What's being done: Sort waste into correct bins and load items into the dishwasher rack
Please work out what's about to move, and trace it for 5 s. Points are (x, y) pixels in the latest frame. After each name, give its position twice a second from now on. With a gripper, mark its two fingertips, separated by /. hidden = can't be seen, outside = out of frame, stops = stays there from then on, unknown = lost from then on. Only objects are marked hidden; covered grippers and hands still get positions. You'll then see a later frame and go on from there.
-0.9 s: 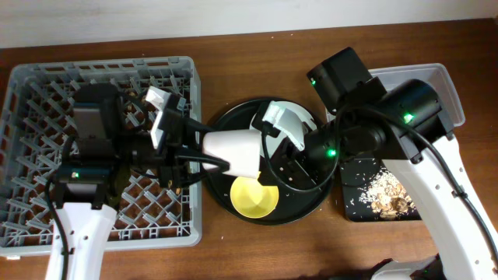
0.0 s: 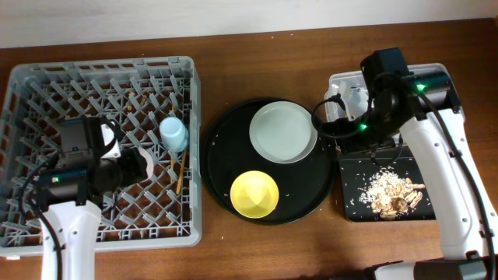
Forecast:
pink cup: (139, 164) (148, 170) (150, 174) (149, 175) (149, 175) (149, 175) (149, 175) (149, 175) (149, 175) hidden hidden
yellow bowl: (254, 194) (254, 194) (254, 194) (254, 194) (254, 194) (253, 194) (241, 158) (199, 94) (152, 85) (140, 102) (140, 102)
pale grey plate: (283, 132) (283, 132) (283, 132) (283, 132) (283, 132) (283, 132) (283, 132) (283, 132) (283, 132) (283, 132) (274, 143)
robot's left gripper: (121, 172)/(143, 164) (126, 174)/(156, 163) (160, 162)/(160, 162) (200, 161)/(222, 164) (263, 195)/(282, 205) (270, 205)/(276, 209) (269, 206)/(269, 206) (176, 49)/(176, 49) (122, 76)/(120, 72) (198, 64)/(202, 57) (269, 158)/(269, 158)

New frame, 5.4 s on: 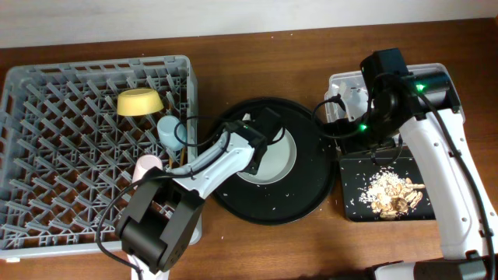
pale grey plate: (264, 153) (255, 141) (242, 116) (218, 103) (193, 90) (184, 85) stops
robot's left gripper: (234, 159)/(234, 159) (294, 162)/(306, 167) (278, 114)/(278, 114) (169, 36)/(169, 36) (167, 65)/(175, 55) (82, 64)/(116, 41) (80, 65)/(114, 42) (80, 65)/(115, 42) (54, 82)/(101, 62) (109, 165)/(153, 164) (129, 181)/(171, 181)
robot's right gripper: (318, 153)/(356, 147) (318, 153)/(356, 147) (318, 153)/(356, 147) (318, 153)/(356, 147) (318, 153)/(356, 147) (318, 153)/(356, 147) (342, 169)/(391, 150) (326, 177)/(365, 162) stops

